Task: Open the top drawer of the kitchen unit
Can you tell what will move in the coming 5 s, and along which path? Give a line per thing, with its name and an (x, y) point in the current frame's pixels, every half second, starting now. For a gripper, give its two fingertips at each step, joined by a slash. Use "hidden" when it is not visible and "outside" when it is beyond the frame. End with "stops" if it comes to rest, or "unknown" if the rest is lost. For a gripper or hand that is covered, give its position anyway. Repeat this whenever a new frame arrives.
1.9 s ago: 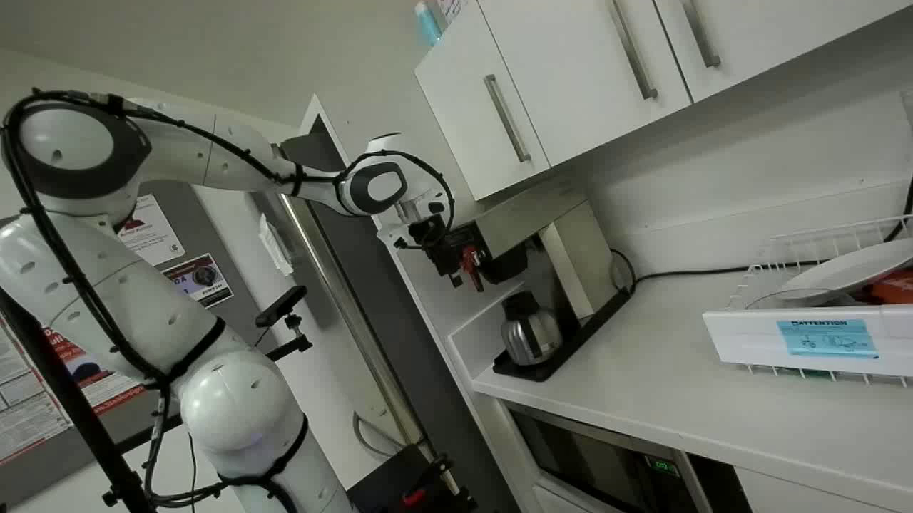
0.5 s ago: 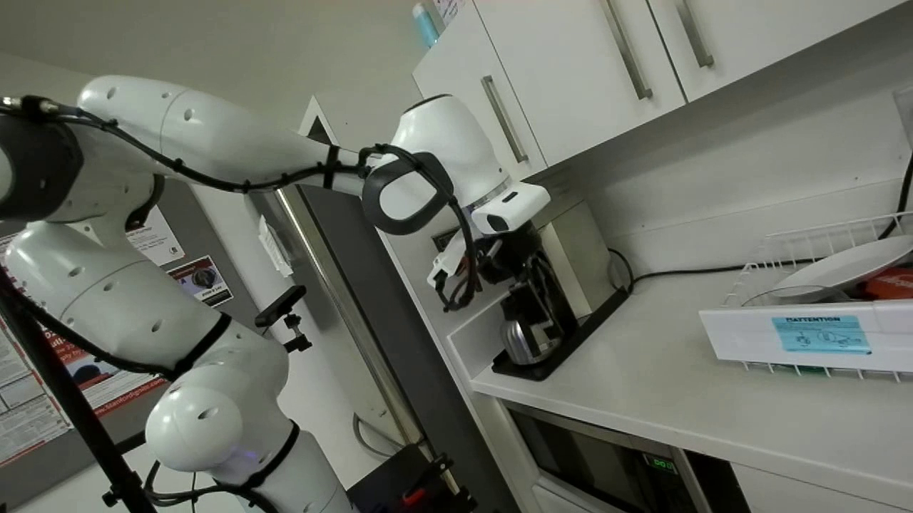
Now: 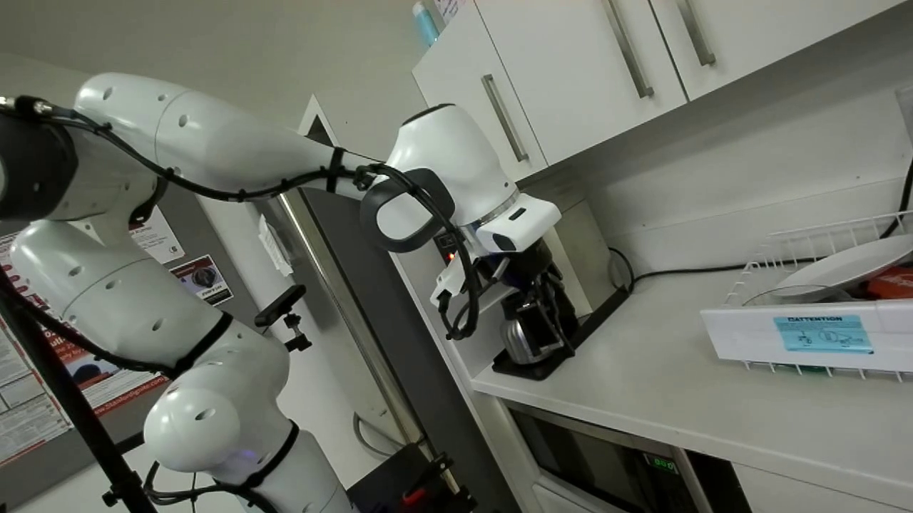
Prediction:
gripper: (570, 355)/(570, 315) (593, 372)/(598, 323) (710, 492)/(723, 406) outside/(801, 485) outside/(813, 492) outside outside outside outside outside outside

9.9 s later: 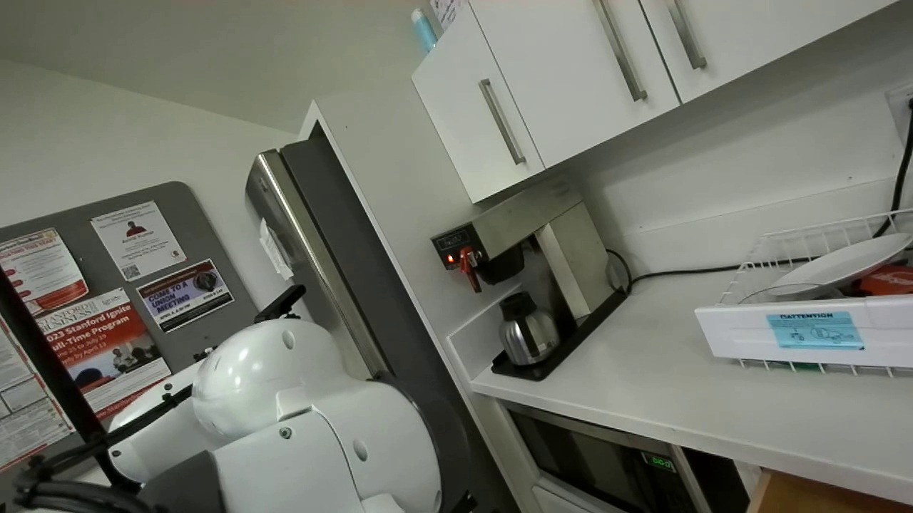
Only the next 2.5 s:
gripper: outside outside outside outside outside (843, 499)/(722, 460)

